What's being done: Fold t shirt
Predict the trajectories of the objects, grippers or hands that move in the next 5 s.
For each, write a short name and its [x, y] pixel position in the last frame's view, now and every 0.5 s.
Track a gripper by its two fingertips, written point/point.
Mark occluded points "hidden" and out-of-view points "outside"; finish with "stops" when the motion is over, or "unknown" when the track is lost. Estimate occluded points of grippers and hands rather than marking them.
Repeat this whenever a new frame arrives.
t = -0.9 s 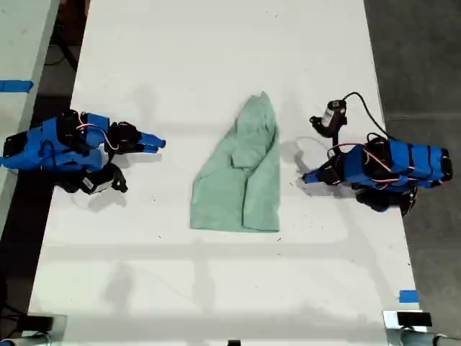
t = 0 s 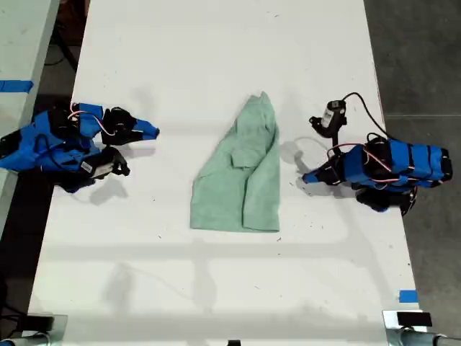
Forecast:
robot's left gripper: [158, 137]/[158, 137] [190, 172]/[203, 172] [190, 187]/[202, 187] [199, 193]/[201, 193] [206, 183]/[207, 183] [227, 179]/[227, 180] [243, 190]/[252, 192] [241, 188]/[250, 191] [184, 153]/[184, 152] [158, 154]/[158, 154] [158, 164]/[162, 161]

